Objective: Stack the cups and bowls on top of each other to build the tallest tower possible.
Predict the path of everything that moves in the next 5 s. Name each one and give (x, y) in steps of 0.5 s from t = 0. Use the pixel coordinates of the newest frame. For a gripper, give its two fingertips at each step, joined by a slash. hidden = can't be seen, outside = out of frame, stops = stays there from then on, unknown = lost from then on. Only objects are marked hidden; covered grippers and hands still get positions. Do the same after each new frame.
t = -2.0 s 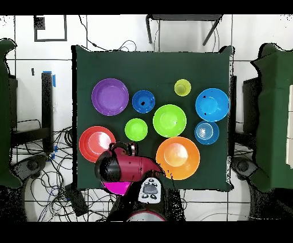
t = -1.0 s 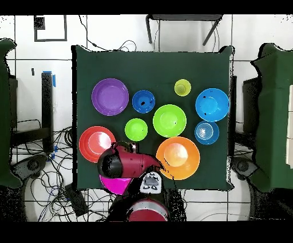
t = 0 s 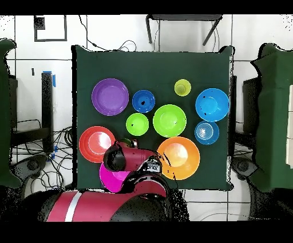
gripper: (126, 140)/(134, 140) (126, 138)/(134, 138) (124, 137)/(133, 137) (123, 134)/(131, 134) (123, 133)/(131, 133) (123, 130)/(132, 130) (124, 118)/(133, 118) (126, 115)/(135, 115) (127, 106)/(136, 106) (132, 95)/(141, 95) (132, 90)/(142, 90)

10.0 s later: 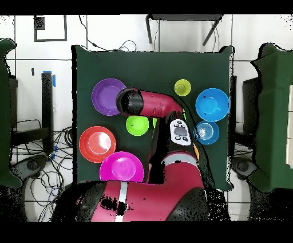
purple bowl: (110, 97) (109, 96) (107, 95) (106, 94) stops
gripper: (132, 93)/(140, 94) (130, 95)/(138, 96) (128, 96)/(136, 97) (128, 97)/(137, 97) (130, 97)/(139, 98) (132, 98)/(141, 98) (133, 98)/(142, 98) (133, 97)/(142, 98) (133, 96)/(142, 96) (138, 88)/(147, 89) (149, 78)/(159, 79)

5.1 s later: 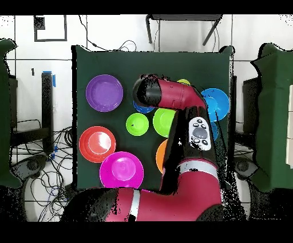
gripper: (152, 77)/(162, 78) (163, 73)/(173, 74) (163, 75)/(173, 76) (165, 74)/(174, 75) (172, 75)/(181, 76) (174, 77)/(183, 77) (168, 81)/(177, 81) (165, 88)/(174, 89) (166, 92)/(175, 92) (168, 89)/(177, 89) (171, 88)/(179, 88)

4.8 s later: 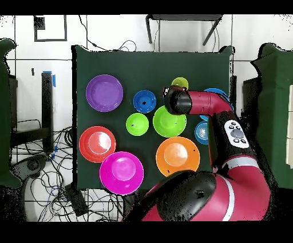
small yellow-green cup: (180, 86) (179, 85) (184, 89) (179, 91) (174, 94) hidden hidden (172, 126) stops
gripper: (170, 88)/(179, 88) (174, 88)/(176, 88) (176, 88)/(176, 88) (171, 89)/(171, 89) (167, 93)/(167, 93) (169, 108)/(169, 108) (169, 128)/(169, 128) (166, 129)/(166, 129) (163, 127)/(163, 127) (165, 128)/(166, 128) (163, 130)/(171, 130)

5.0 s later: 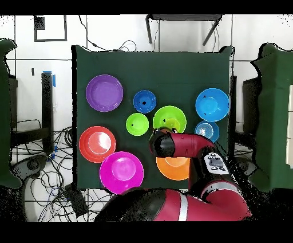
dark blue cup: (145, 101) (145, 101) (145, 101) (145, 101) (145, 101) (145, 101) (145, 101) (145, 101) (140, 104) (138, 103) (138, 101)
gripper: (162, 130)/(171, 130) (163, 128)/(172, 128) (164, 124)/(173, 124) (159, 120)/(168, 121) (148, 118)/(157, 119) (135, 115)/(144, 116) (137, 107)/(145, 108) (140, 104)/(148, 105) (135, 105)/(144, 106) (132, 104)/(140, 105) (130, 103)/(138, 104)

